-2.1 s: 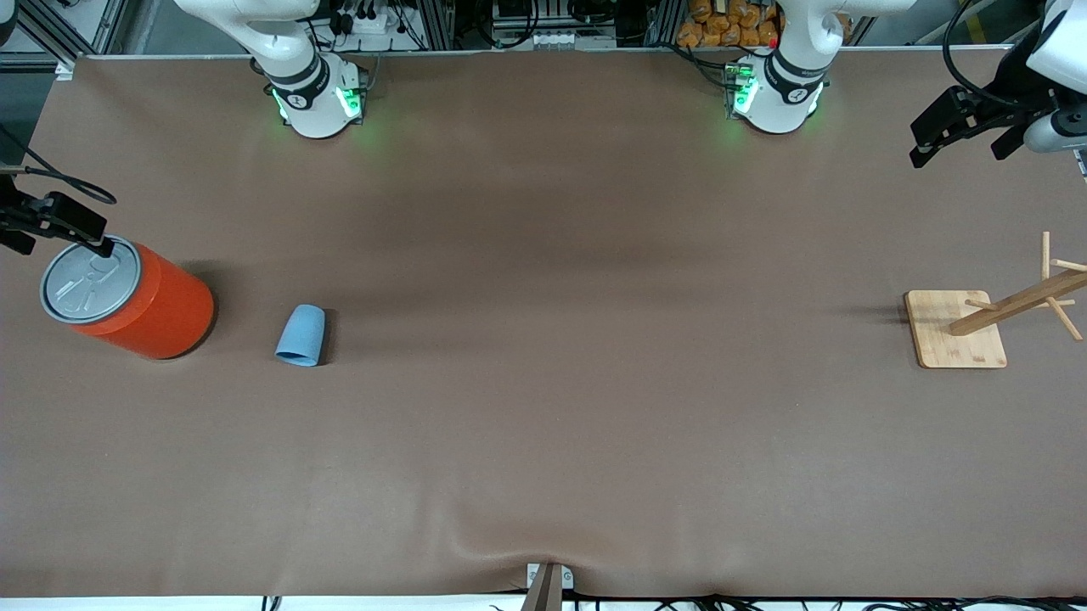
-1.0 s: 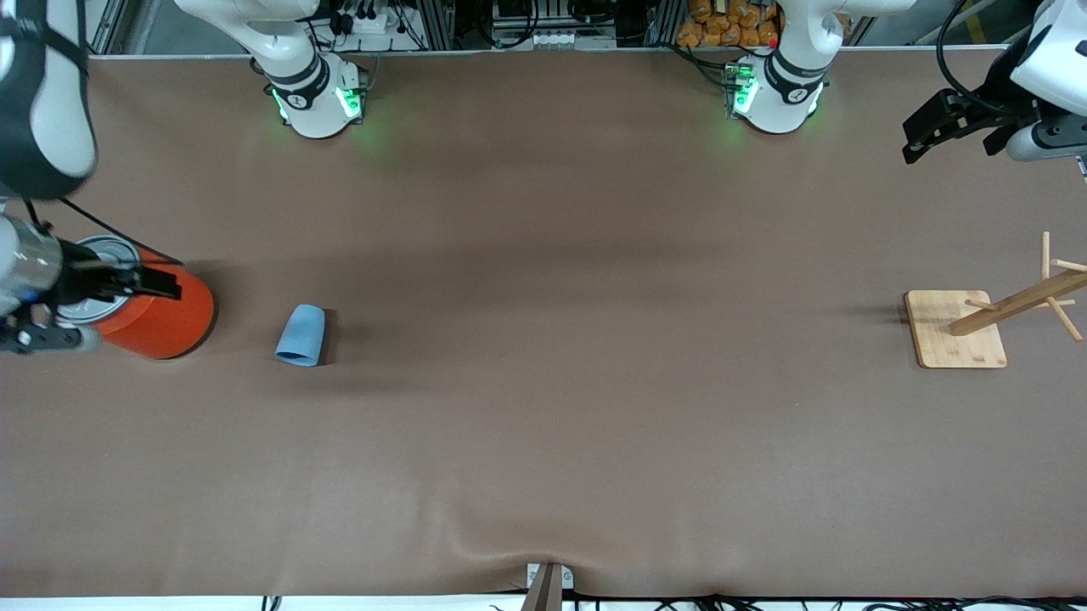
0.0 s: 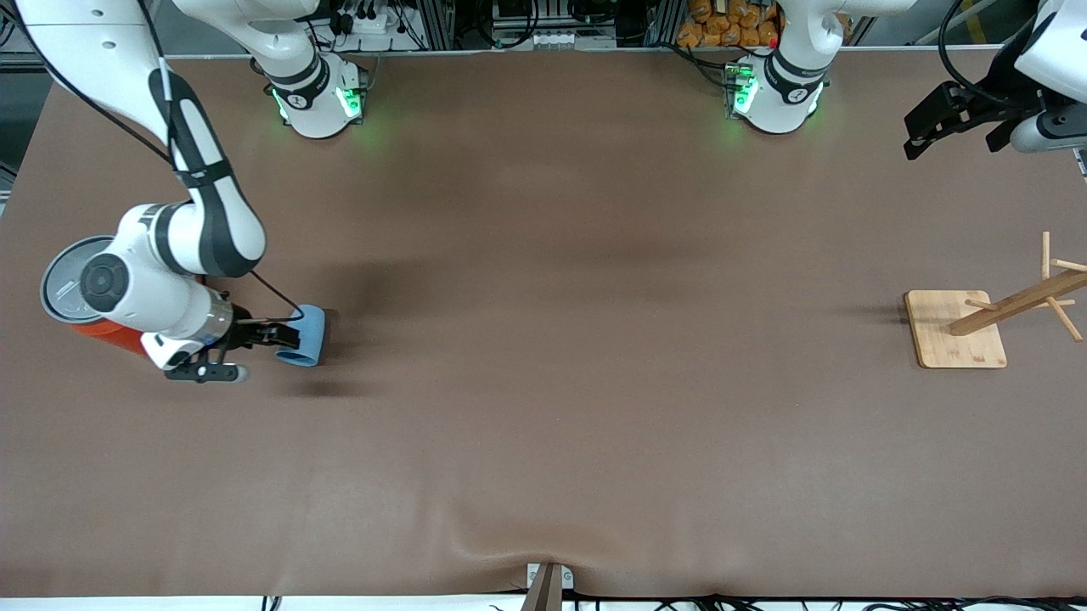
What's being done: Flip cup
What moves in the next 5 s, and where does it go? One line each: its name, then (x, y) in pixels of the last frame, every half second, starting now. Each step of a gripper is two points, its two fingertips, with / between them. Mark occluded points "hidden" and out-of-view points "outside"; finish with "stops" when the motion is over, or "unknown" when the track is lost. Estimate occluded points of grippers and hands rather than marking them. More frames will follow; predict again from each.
blue cup: (302, 334) (302, 334) (302, 334) (349, 337) (425, 341) (501, 345) (543, 321) (562, 305) (567, 306) stops
robot's left gripper: (911, 154)/(986, 145) (910, 164)/(986, 157) (906, 177)/(981, 170) (908, 176)/(984, 169) (907, 175)/(983, 169) (891, 171)/(968, 167) (894, 171)/(970, 166) (891, 173)/(967, 168) (885, 173)/(961, 169) (885, 174)/(961, 170) (896, 175)/(972, 170)
robot's right gripper: (250, 343)/(294, 344) (273, 335)/(315, 333) (277, 339)/(318, 337) (293, 341)/(328, 336) (360, 363)/(397, 347) (487, 364)/(511, 331) (549, 332)/(555, 297) (567, 322)/(569, 290) (569, 320)/(571, 289) (570, 323)/(574, 285) (561, 313)/(567, 271)

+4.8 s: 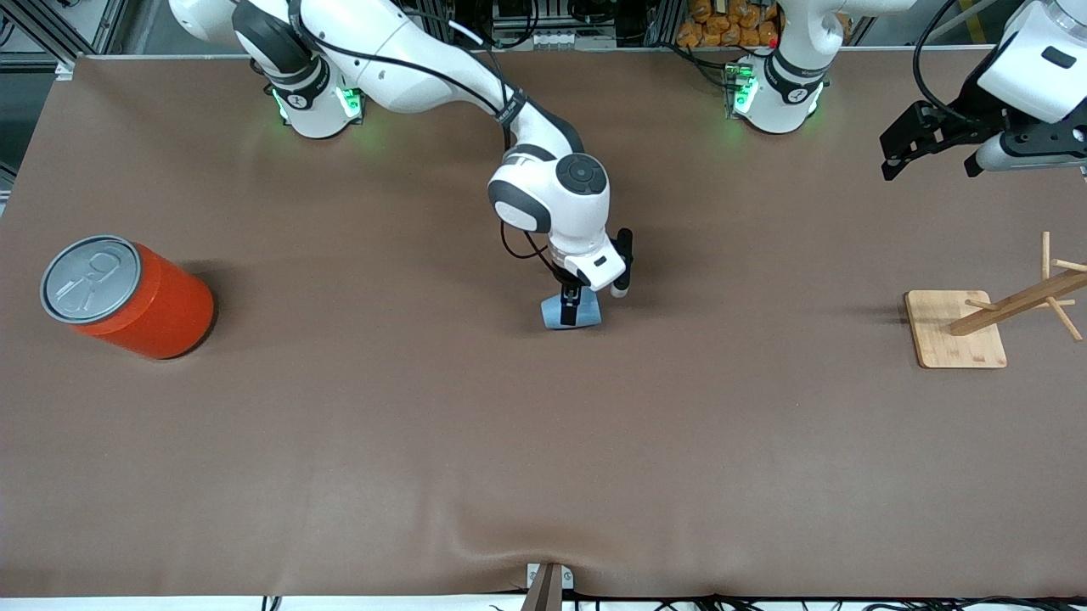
blue cup: (571, 311) (571, 308) (569, 301) (564, 288) (560, 275) (555, 262) (550, 253) (544, 245) (539, 237) stops
robot's left gripper: (889, 174)/(965, 170) (897, 175)/(973, 170) (889, 190)/(965, 185) (863, 201)/(936, 200) (858, 200)/(932, 200) (832, 193)/(905, 191) (788, 205)/(857, 201) (662, 219)/(721, 213) (596, 218)/(642, 197) (561, 215)/(596, 190) (551, 217)/(576, 192)
robot's right gripper: (567, 323)/(572, 283) (535, 305)/(547, 261) (322, 372)/(365, 329) (155, 394)/(207, 354) (70, 319)/(138, 313) (75, 275)/(135, 287) (48, 263)/(104, 281) (39, 252)/(98, 264) (23, 238)/(83, 250) (12, 231)/(74, 244) (15, 232)/(77, 245)

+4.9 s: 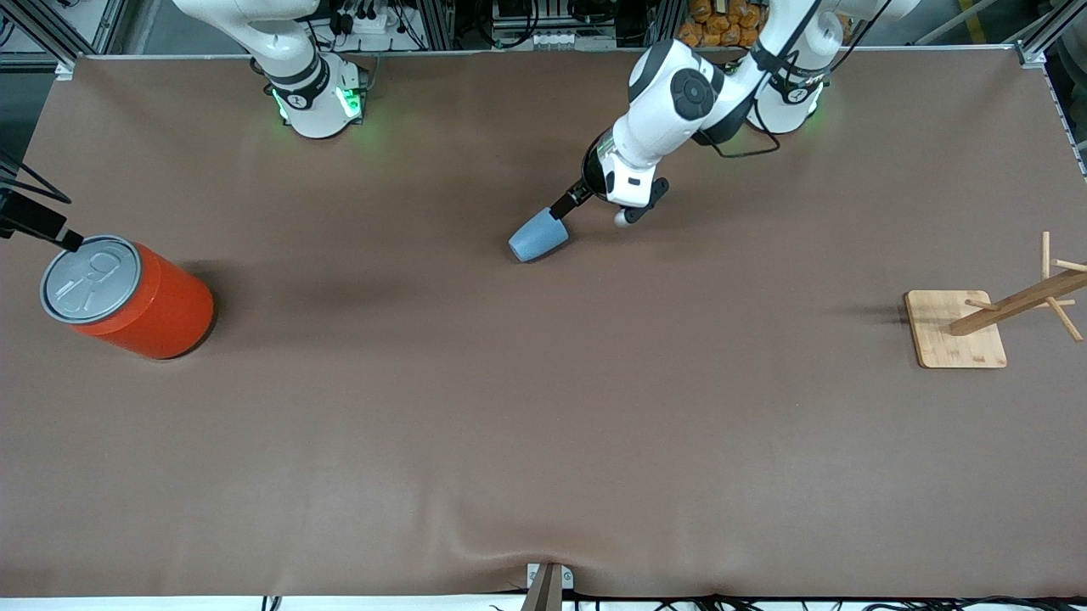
blue cup: (538, 236) (540, 238) (540, 238) (540, 238) (540, 238) (540, 239) (539, 240) (538, 245) (559, 257) (611, 281) (663, 304)
robot's left gripper: (553, 216)/(580, 191) (556, 224)/(577, 201) (564, 229)/(584, 206) (561, 228)/(581, 207) (556, 226)/(576, 205) (548, 228)/(566, 210) (543, 231)/(552, 221) (539, 234)/(544, 229) (541, 254)/(542, 253) (580, 307)/(581, 306) (609, 333)/(611, 332)

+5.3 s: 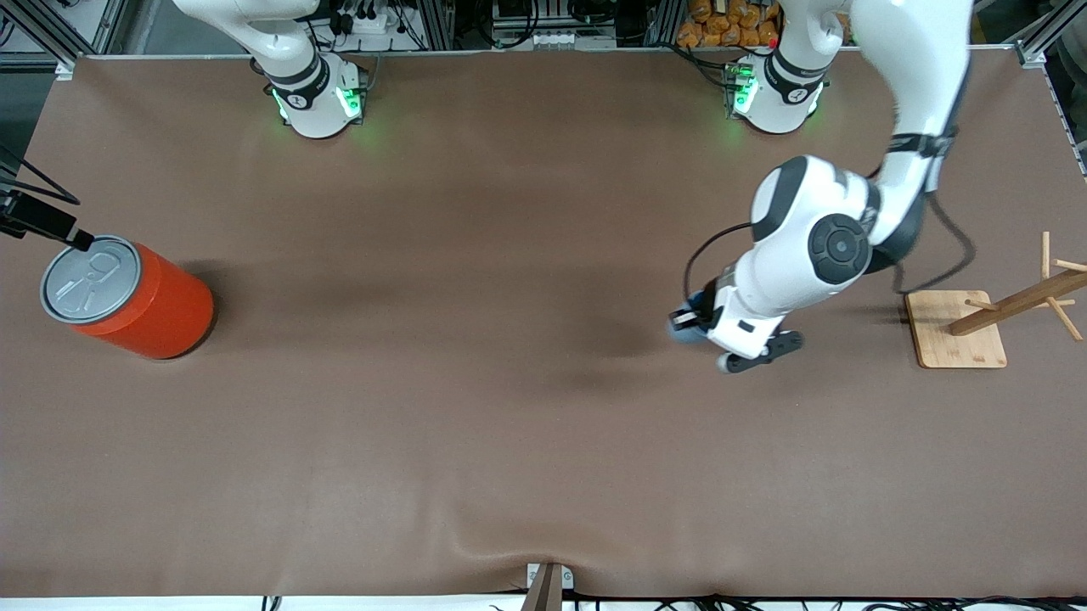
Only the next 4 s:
blue cup: (695, 319) (745, 324) (796, 329) (808, 329) stops
robot's left gripper: (682, 323)/(684, 322) (795, 317)/(797, 317) (816, 319)/(819, 320) (798, 322)/(800, 323) (790, 323)/(800, 325) (800, 312)/(848, 322) (838, 256)/(904, 268) (871, 211)/(950, 225) (875, 202)/(954, 215)

